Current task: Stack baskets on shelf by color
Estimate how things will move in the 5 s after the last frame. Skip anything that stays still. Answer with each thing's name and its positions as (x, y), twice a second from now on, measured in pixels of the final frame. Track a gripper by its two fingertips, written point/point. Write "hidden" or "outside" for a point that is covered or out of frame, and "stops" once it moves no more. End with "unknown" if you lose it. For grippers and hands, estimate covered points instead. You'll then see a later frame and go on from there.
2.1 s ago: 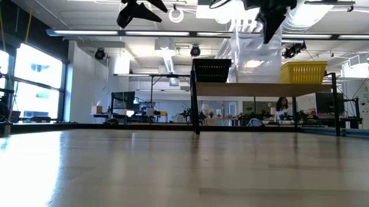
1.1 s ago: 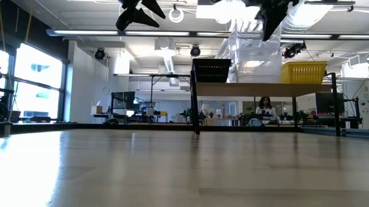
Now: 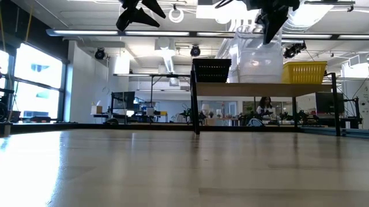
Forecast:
clear plastic basket: (258, 48) (261, 51) (262, 54) (262, 56) (262, 56) (262, 56) (263, 56) (264, 56) (262, 56) (258, 56) (258, 56)
robot's left gripper: (161, 21)/(167, 13) (161, 21)/(167, 13) (161, 23)/(166, 16) (160, 25)/(165, 18) (158, 26)/(163, 20) (152, 28)/(157, 26) (147, 28)/(152, 28) (147, 28)/(151, 29) (145, 29)/(149, 31) (145, 29)/(149, 31) (137, 39)/(141, 40)
robot's right gripper: (267, 44)/(266, 44) (270, 44)/(268, 45) (271, 43)/(269, 44) (272, 35)/(272, 36) (272, 43)/(275, 43) (273, 52)/(276, 52) (272, 61)/(275, 61) (281, 59)/(284, 58) (276, 64)/(279, 64) (271, 64)/(274, 64) (281, 55)/(284, 55)

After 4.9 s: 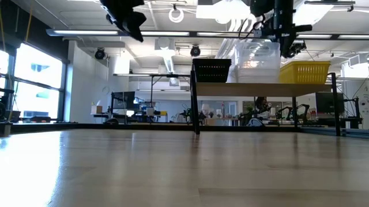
yellow slotted basket: hidden hidden hidden hidden hidden hidden hidden (0, 99) (47, 85) (120, 69) (171, 62)
robot's left gripper: (141, 35)/(144, 36) (120, 40)/(125, 36) (74, 28)/(80, 21) (24, 9)/outside outside outside outside outside (33, 81)/(34, 80) (119, 64)/(119, 64) (153, 57)/(153, 57)
robot's right gripper: (280, 58)/(283, 58) (276, 43)/(279, 43) (273, 32)/(275, 32) (270, 20)/(271, 21) (267, 14)/(268, 15) (267, 9)/(268, 11) (269, 3)/(270, 5) outside/(272, 0) outside outside outside

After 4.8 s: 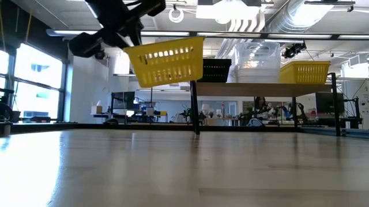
yellow slotted basket: (166, 62) (179, 62) (192, 52) (198, 51) (205, 52) (216, 61) (230, 52) (252, 36) (274, 18) (288, 4) (293, 1)
robot's left gripper: (147, 57)/(147, 57) (156, 59)/(157, 58) (166, 52)/(167, 52) (173, 46)/(174, 46) (173, 49)/(177, 45) (175, 55)/(184, 45) (179, 56)/(185, 46) (177, 56)/(182, 46) (177, 56)/(182, 47) stops
robot's right gripper: outside (207, 8)/(198, 12) (197, 38)/(189, 40) (205, 47)/(203, 48) (206, 49)/(205, 49) (214, 57)/(214, 57) (225, 42)/(225, 42) (250, 24)/(250, 24) (267, 4)/(267, 4) outside outside

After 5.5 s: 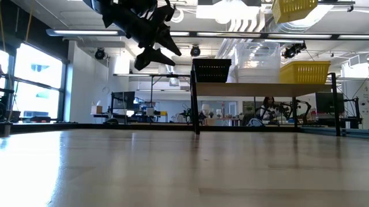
yellow slotted basket: (293, 3) (298, 10) (301, 14) (300, 29) (304, 26) (299, 30) (299, 31) (298, 31) (300, 32) (299, 33) (300, 39)
robot's right gripper: outside (298, 3)/(298, 3) (298, 6)/(298, 6) (300, 26)/(300, 26) (306, 24)/(306, 24) (298, 28)/(298, 28) (302, 29)/(302, 29) (304, 28)/(304, 28) (297, 27)/(297, 27) (300, 28)/(300, 28) (299, 38)/(299, 38)

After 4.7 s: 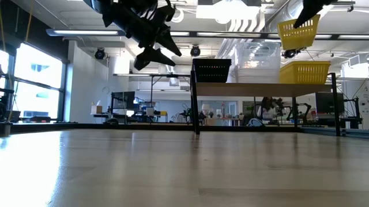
yellow slotted basket: (298, 33) (302, 43) (303, 46) (301, 48) (300, 52) (300, 53) (300, 53) (300, 53) (298, 52) (298, 55) (299, 62)
robot's right gripper: (295, 29)/(295, 29) (302, 39)/(302, 39) (307, 40)/(307, 40) (303, 43)/(303, 43) (300, 49)/(300, 49) (301, 51)/(301, 51) (300, 51)/(300, 51) (299, 51)/(299, 51) (297, 48)/(297, 48) (296, 48)/(295, 49) (302, 51)/(300, 52)

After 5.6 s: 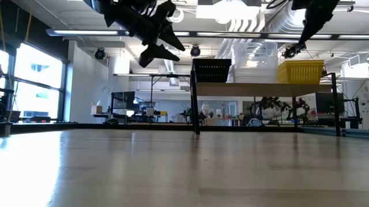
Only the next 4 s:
robot's left gripper: (181, 54)/(186, 45) (173, 33)/(178, 25) (169, 21)/(173, 12) (171, 16)/(173, 7) (171, 16)/(173, 7) (171, 16)/(173, 7) (171, 16)/(173, 7) (154, 8)/outside (133, 10)/outside
robot's right gripper: (301, 44)/(301, 45) (274, 15)/(274, 19) (277, 37)/(281, 38) (294, 55)/(299, 55) (296, 60)/(301, 60) (302, 59)/(307, 59) (303, 53)/(308, 53) (266, 26)/(270, 29) outside

